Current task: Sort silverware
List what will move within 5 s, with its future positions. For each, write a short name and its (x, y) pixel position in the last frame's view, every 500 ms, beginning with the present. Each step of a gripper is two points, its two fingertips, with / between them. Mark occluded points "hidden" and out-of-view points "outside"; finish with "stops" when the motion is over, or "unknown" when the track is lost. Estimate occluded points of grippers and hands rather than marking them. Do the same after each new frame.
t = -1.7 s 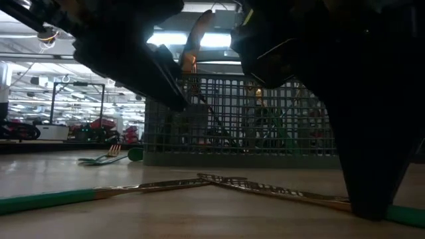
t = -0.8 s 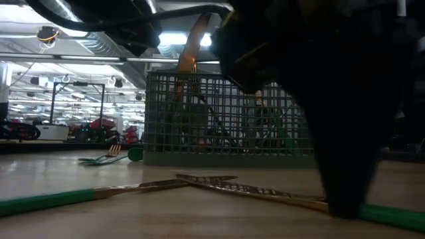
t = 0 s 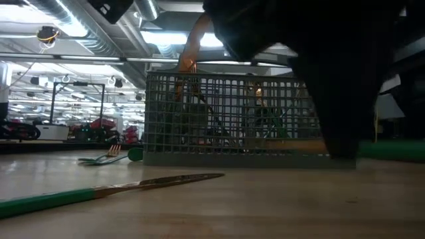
green-handled gold knife: (335, 147) (216, 26) (187, 1) (181, 1) (172, 2) (165, 16) (176, 56) (185, 78) stops
robot's left gripper: (129, 0)/outside outside outside outside outside outside (163, 8)/(164, 2) (162, 5)/outside outside outside (106, 93)/(108, 77)
robot's right gripper: (333, 147)/(335, 151) outside/(274, 8) outside outside outside (164, 20)/(166, 22) (165, 47)/(167, 48) (170, 40)/(171, 41) outside outside outside

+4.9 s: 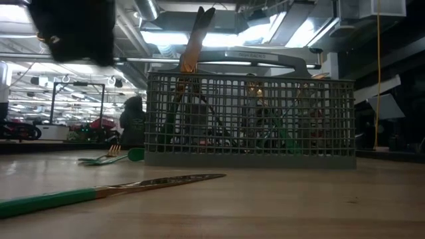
green-handled gold knife: (101, 192) (103, 193) (104, 195) (106, 196) (106, 196) (113, 197) (122, 199) stops
robot's left gripper: (114, 67)/(112, 49) (90, 133)/(95, 121) (110, 131)/(115, 119) (58, 204)/(57, 199) (63, 202)/(66, 196) (103, 191)/(110, 183) (120, 182)/(130, 172) (100, 189)/(110, 176) (103, 189)/(112, 168) (114, 198)/(120, 189) (103, 217)/(108, 218)

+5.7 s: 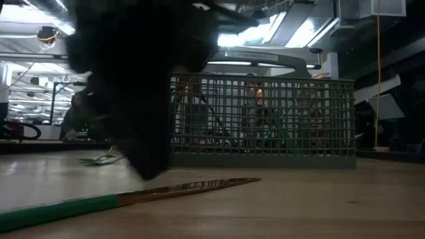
green-handled gold knife: (122, 199) (116, 197) (109, 194) (99, 190) (74, 180) (60, 175) (60, 175) (62, 175) (69, 175) (73, 175) (96, 169)
robot's left gripper: (149, 177)/(160, 171) (148, 162)/(158, 148) (126, 197)/(132, 191) (88, 191)/(88, 193) (57, 145)/(56, 144) (39, 136)/(46, 136) (43, 161)/(50, 167) (52, 182)/(56, 188) (44, 201)/(45, 204) (48, 195)/(49, 197) (100, 163)/(100, 163)

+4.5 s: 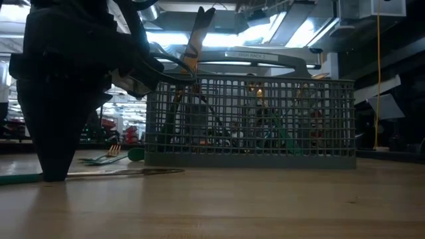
green-handled gold knife: (73, 175) (96, 169) (98, 180) (99, 182) (100, 182) (92, 180) (92, 180) (111, 167) (172, 141) (260, 176) (297, 197)
robot's left gripper: (48, 195)/(49, 197) (100, 163)/(100, 163) (103, 163)/(103, 163) (85, 167)/(87, 165) (91, 188)/(91, 190) (40, 205)/(39, 207) (55, 197)/(55, 198) (118, 169)/(119, 168) (204, 126)/(207, 122) (298, 74)/(300, 71) (315, 45)/(317, 42)

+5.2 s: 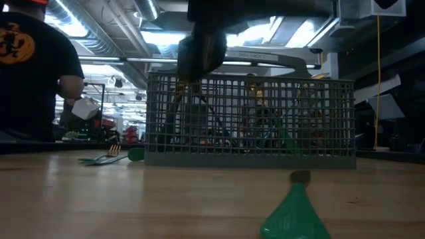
green-handled gold knife: (297, 197) (297, 197) (276, 199) (139, 181) (81, 180) (70, 182) (69, 182) (74, 182) (79, 182) (88, 182) (98, 182)
robot's left gripper: (328, 17)/(334, 5) (346, 136)/(363, 120) (265, 209)/(277, 203) (64, 179)/(62, 177) (19, 153)/(14, 153) (51, 152)/(36, 154) (70, 162)/(41, 168) (46, 198)/(36, 202) (46, 199)/(42, 201) (104, 165)/(103, 165) (112, 161)/(112, 161)

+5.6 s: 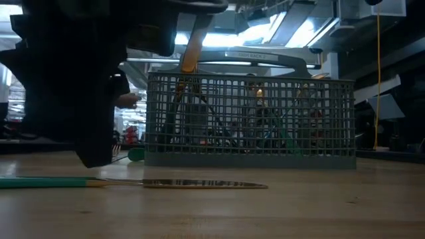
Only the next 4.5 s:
green-handled gold knife: (112, 183) (115, 183) (118, 184) (127, 184) (139, 181) (151, 172) (153, 169) (156, 164) (157, 160) (154, 160)
robot's left gripper: (106, 162)/(100, 163) (91, 196)/(83, 200) (93, 199)/(89, 202) (128, 189)/(126, 191) (142, 182)/(141, 184) (157, 168)/(156, 169) (157, 167)/(156, 169) (160, 162)/(160, 163) (162, 159)/(161, 160) (162, 159)/(162, 160)
robot's right gripper: outside (279, 38)/(271, 53) (270, 130)/(266, 136) (271, 135)/(268, 141) (271, 135)/(269, 142) (271, 135)/(269, 142) (291, 137)/(284, 147) outside/(259, 33) outside (336, 76)/(333, 95)

